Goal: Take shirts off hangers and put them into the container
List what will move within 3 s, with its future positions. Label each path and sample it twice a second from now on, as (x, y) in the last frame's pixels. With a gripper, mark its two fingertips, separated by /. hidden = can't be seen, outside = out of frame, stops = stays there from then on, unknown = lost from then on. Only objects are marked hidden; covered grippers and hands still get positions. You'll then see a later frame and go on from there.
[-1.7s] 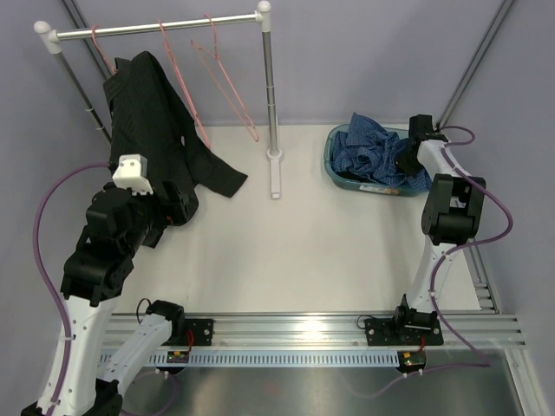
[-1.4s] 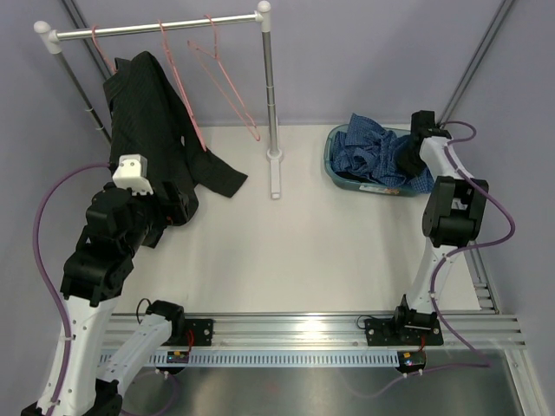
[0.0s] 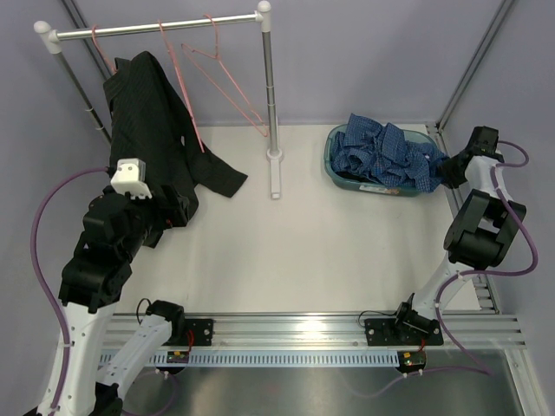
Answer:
robot's left gripper: (151, 200)/(187, 198) (152, 199)/(188, 197) (152, 199)/(188, 197) (151, 196)/(187, 194) (144, 192)/(181, 189) (136, 195)/(174, 191) (122, 192)/(162, 186)
robot's right gripper: (439, 174)/(443, 183) (427, 150)/(427, 150) (400, 169)/(400, 169) (407, 157)/(418, 169) (438, 117)/(465, 137) (461, 128)/(496, 149) (446, 142)/(485, 156)

